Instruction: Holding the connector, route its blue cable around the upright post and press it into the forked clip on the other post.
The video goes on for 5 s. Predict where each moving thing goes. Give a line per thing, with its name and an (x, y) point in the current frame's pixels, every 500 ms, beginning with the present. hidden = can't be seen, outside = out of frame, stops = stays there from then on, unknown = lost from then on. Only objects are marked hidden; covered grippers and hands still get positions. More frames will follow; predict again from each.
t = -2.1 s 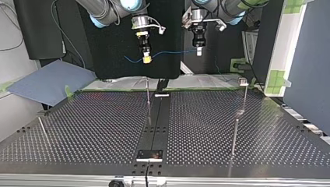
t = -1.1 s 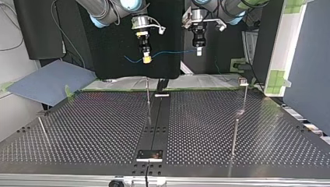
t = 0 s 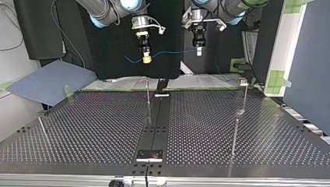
thin blue cable: (189, 52) (189, 52) (189, 52) (189, 52) (189, 52) (189, 52) (188, 53) (187, 55) (187, 59) (187, 69) (190, 78)
robot's left gripper: (199, 54) (199, 54) (199, 54) (199, 54) (199, 54) (199, 54) (198, 55) (195, 60) (197, 59) (202, 71) (215, 81)
robot's right gripper: (147, 59) (147, 59) (147, 59) (147, 59) (147, 59) (148, 57) (148, 57) (148, 57) (147, 60) (145, 74) (147, 88)

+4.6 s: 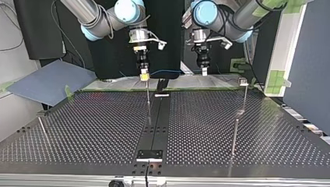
thin blue cable: (187, 71) (191, 79) (194, 88) (200, 96) (207, 105) (213, 114) (214, 123) (212, 127) (206, 127) (204, 123) (203, 121)
robot's left gripper: (205, 75) (218, 81) (229, 86) (248, 96) (255, 110) (272, 133) (276, 138) (270, 139) (251, 136) (245, 131) (241, 132)
robot's right gripper: (145, 77) (147, 91) (154, 100) (153, 110) (160, 112) (164, 118) (166, 122) (163, 125) (163, 123) (164, 115) (166, 106)

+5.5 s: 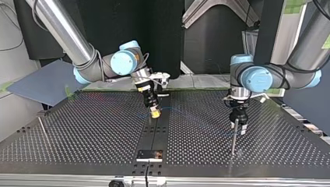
thin blue cable: (202, 121) (200, 119) (197, 116) (194, 113) (192, 110) (191, 108) (191, 104) (192, 99) stops
robot's left gripper: (239, 130) (237, 128) (235, 126) (234, 126) (234, 126) (233, 126) (233, 125) (233, 125) (233, 125) (230, 124) (222, 120)
robot's right gripper: (156, 111) (150, 108) (145, 100) (137, 94) (128, 88) (120, 80) (119, 68) (122, 58) (123, 61) (125, 64) (126, 64)

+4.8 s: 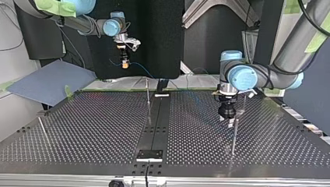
robot's left gripper: (227, 123) (225, 115) (233, 106) (252, 110) (270, 122) (257, 118) (246, 106) (246, 100) (248, 99) stops

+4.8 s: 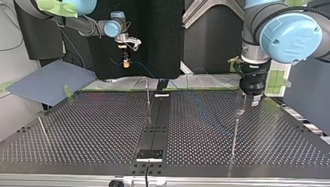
robot's left gripper: (251, 98) (244, 100) (223, 95) (208, 95) (189, 91) (200, 104) (201, 115) (208, 116) (205, 116) (200, 111) (192, 99)

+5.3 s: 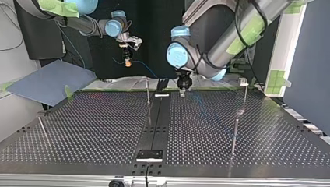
thin blue cable: (197, 99) (200, 97) (202, 95) (204, 94) (205, 92) (206, 91) (207, 89) (206, 89) (205, 90) (204, 91) (203, 92)
robot's left gripper: (185, 92) (180, 81) (179, 78) (178, 76) (177, 74) (174, 70) (171, 67) (169, 67) (167, 68) (166, 68) (163, 68)
robot's right gripper: (129, 63) (132, 63) (135, 63) (137, 63) (140, 62) (141, 61) (142, 61) (141, 62) (141, 62) (140, 63) (136, 67)

